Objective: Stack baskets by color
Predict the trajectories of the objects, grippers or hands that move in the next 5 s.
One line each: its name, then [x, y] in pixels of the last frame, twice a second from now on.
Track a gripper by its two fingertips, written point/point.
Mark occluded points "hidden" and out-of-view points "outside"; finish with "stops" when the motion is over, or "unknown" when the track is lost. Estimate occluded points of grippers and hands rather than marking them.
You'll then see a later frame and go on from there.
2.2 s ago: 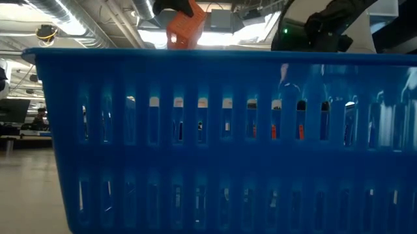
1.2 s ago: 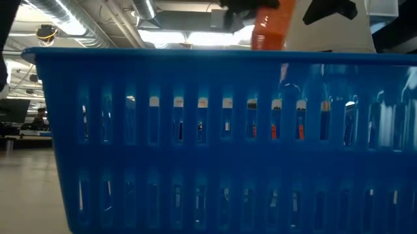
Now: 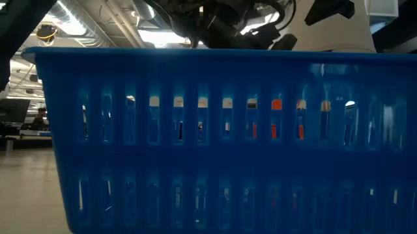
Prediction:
orange plastic basket: [283, 107] [270, 109] [260, 113] [256, 120] [255, 126] [255, 133] stops
stack of orange baskets: [279, 140] [265, 140] [256, 140] stops
robot's left gripper: [292, 89]/[292, 89] [272, 95]/[272, 95] [266, 95]/[266, 95] [265, 95]/[268, 94] [269, 89]/[272, 86] [212, 44]/[210, 39] outside outside [199, 31]/[197, 17] [221, 76]/[221, 67] [219, 116]/[218, 112]
robot's right gripper: [305, 22]/[306, 24] [305, 22]/[306, 24] [305, 22]/[306, 24] [306, 23]/[307, 25] [306, 23]/[307, 25] [317, 6]/[315, 9] outside outside outside stops

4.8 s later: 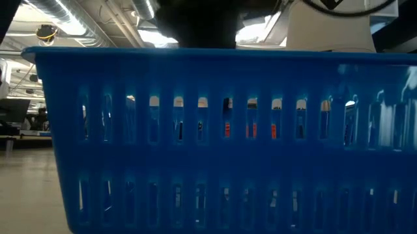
blue plastic basket: [235, 141] [235, 138] [227, 17] [196, 36] [181, 74] [175, 111] [173, 126] [174, 136] stops
robot's left gripper: [220, 105]/[219, 100] [222, 155]/[222, 154] [192, 35]/[192, 35] [173, 31]/[173, 31] [164, 77]/[164, 77] [158, 120]/[158, 120] [156, 125]/[156, 125] [155, 124]/[158, 124] [165, 77]/[167, 75] [166, 56]/[168, 54] [166, 57]/[168, 54]
robot's right gripper: outside outside outside [320, 4]/[313, 10] outside/[304, 4] [306, 1]/[301, 6] [306, 1]/[301, 6] [306, 1]/[301, 6] [246, 40]/[248, 44] [215, 100]/[219, 103] [227, 122]/[232, 123]

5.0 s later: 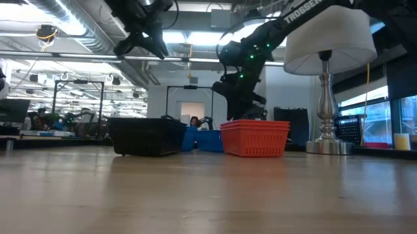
orange plastic basket: [255, 135] [255, 135] [255, 135] [266, 135] stops
stack of orange baskets: [255, 140] [255, 140] [255, 140] [266, 141] stops
blue plastic basket: [175, 138] [175, 138] [175, 138] [171, 138] [171, 138] [171, 138] [171, 138] [179, 139] [184, 139] stops
blue plastic basket: [218, 141] [218, 141] [218, 141] [211, 127] [188, 86] [175, 96] [173, 109] [180, 121] [184, 126] [185, 123] [186, 119]
robot's left gripper: [166, 57]/[168, 54] [165, 58]/[167, 55] [165, 57]/[167, 55] [165, 57]/[167, 55] [165, 57]/[167, 55] [165, 57]/[167, 55] [165, 57]/[167, 55] [165, 57]/[167, 55] [165, 57]/[167, 55] [162, 50]/[163, 48] [158, 46]/[160, 44]
robot's right gripper: [227, 122]/[232, 123] [231, 128]/[236, 128] [231, 143]/[236, 144] [227, 128]/[228, 128] [199, 95]/[199, 95] [184, 105]/[184, 105] [185, 118]/[185, 118] [194, 126]/[195, 126] [197, 117]/[200, 120] [191, 97]/[194, 101] [190, 96]/[194, 100]

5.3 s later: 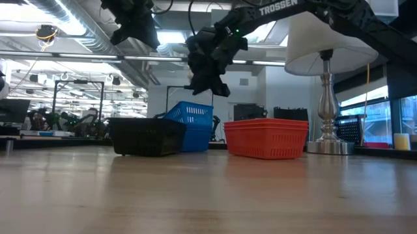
blue plastic basket: [187, 117] [186, 125] [185, 133] stops
robot's left gripper: [158, 46]/[160, 44] [158, 46]/[160, 44] [155, 40]/[156, 39] [129, 6]/[129, 6] [115, 1]/[115, 1] [117, 14]/[117, 14] [117, 22]/[117, 22] [118, 31]/[118, 31] [120, 42]/[120, 42] [121, 58]/[121, 58] [120, 67]/[120, 67]
robot's right gripper: [189, 88]/[192, 93] [192, 103]/[195, 105] [193, 83]/[193, 84] outside outside outside outside outside outside outside [360, 25]/[360, 25]

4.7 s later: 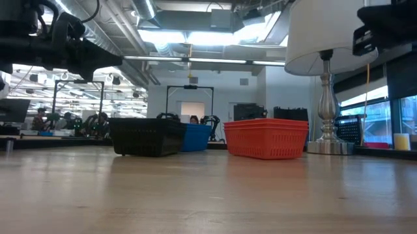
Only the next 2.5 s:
robot's left gripper: [121, 59]/[121, 59] [120, 69]/[120, 69] [119, 78]/[119, 78] stops
robot's right gripper: [361, 9]/[361, 9] [359, 38]/[359, 38] [354, 43]/[352, 44] stops

